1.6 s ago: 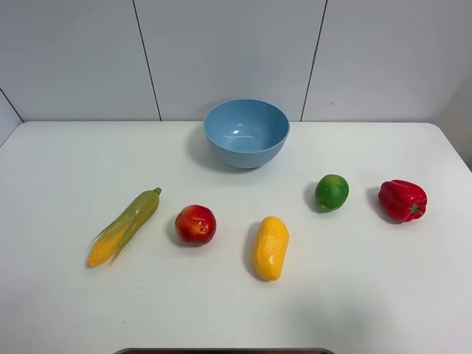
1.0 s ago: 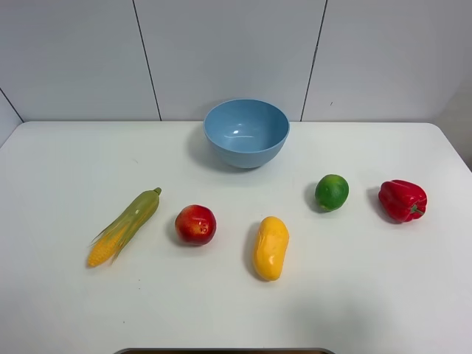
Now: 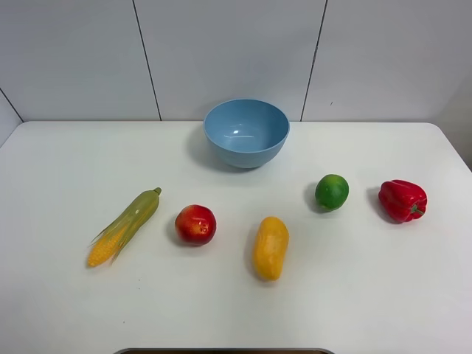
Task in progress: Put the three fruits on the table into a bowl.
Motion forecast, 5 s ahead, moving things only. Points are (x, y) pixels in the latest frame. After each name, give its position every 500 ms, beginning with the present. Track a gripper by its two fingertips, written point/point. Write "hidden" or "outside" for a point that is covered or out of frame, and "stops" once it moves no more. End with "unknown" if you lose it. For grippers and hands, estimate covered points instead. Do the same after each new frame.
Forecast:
green lime: (332, 192) (332, 192) (332, 192) (332, 192) (332, 192) (332, 192) (332, 192) (333, 192) (337, 193) (337, 193) (347, 149)
right gripper: outside outside (351, 122)/(403, 134) (330, 142)/(379, 152) (326, 167)/(375, 178) (323, 180)/(371, 189) (319, 188)/(366, 196) (316, 196)/(360, 203) (319, 196)/(353, 202) (320, 198)/(353, 201) (327, 153)/(365, 156)

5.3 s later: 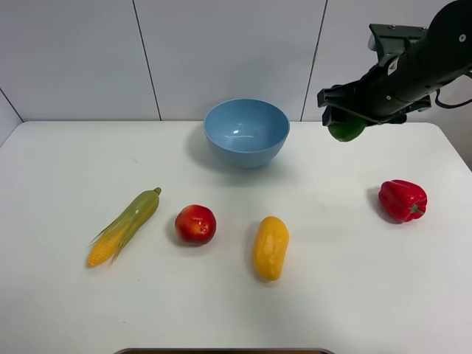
green lime: (347, 119) (313, 83) (281, 64) (257, 92) (250, 119) (248, 127) (247, 135) stops
right gripper: (325, 125)/(367, 125) (293, 93)/(334, 94) (264, 77)/(301, 76) (242, 104)/(273, 102) (236, 128)/(266, 126) (233, 133)/(264, 131) (231, 137)/(265, 135) (230, 117)/(279, 111) (240, 81)/(292, 78) (242, 81)/(300, 80) (237, 113)/(302, 113)

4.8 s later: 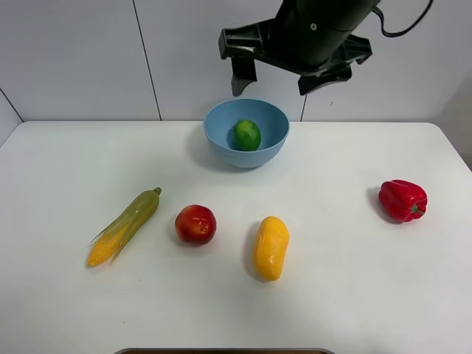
right gripper: (236, 95)/(302, 94) (239, 141)/(303, 141) (243, 187)/(305, 187) (236, 215)/(298, 216) (247, 229)/(308, 234) (258, 243)/(317, 252) (255, 248)/(312, 256) (254, 249)/(308, 256) (255, 249)/(306, 255) (255, 250)/(306, 255) (261, 251)/(300, 255)

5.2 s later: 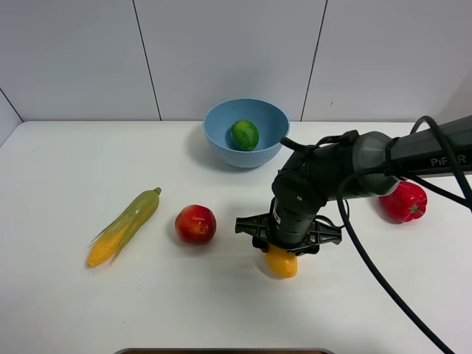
yellow mango: (279, 247) (281, 242) (280, 202) (282, 153) (272, 103) (243, 107) (234, 127) (231, 136) (228, 140) stops
right gripper: (264, 251)/(298, 255) (266, 247)/(301, 250) (264, 209)/(300, 213) (267, 164)/(303, 166) (259, 114)/(293, 115) (230, 119)/(261, 117) (223, 135)/(255, 131) (219, 131)/(262, 122) (217, 129)/(266, 118) outside outside

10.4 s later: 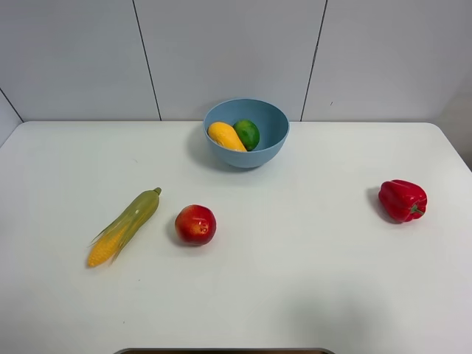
left gripper: outside (42, 157)/(49, 143) (102, 180)/(93, 168) (158, 195)/(136, 183) (182, 198)/(161, 182) (194, 214)/(175, 193) (208, 227)/(184, 202) (207, 238)/(184, 209) (208, 244)/(184, 212) (207, 247)/(184, 213) (204, 249)/(184, 215)

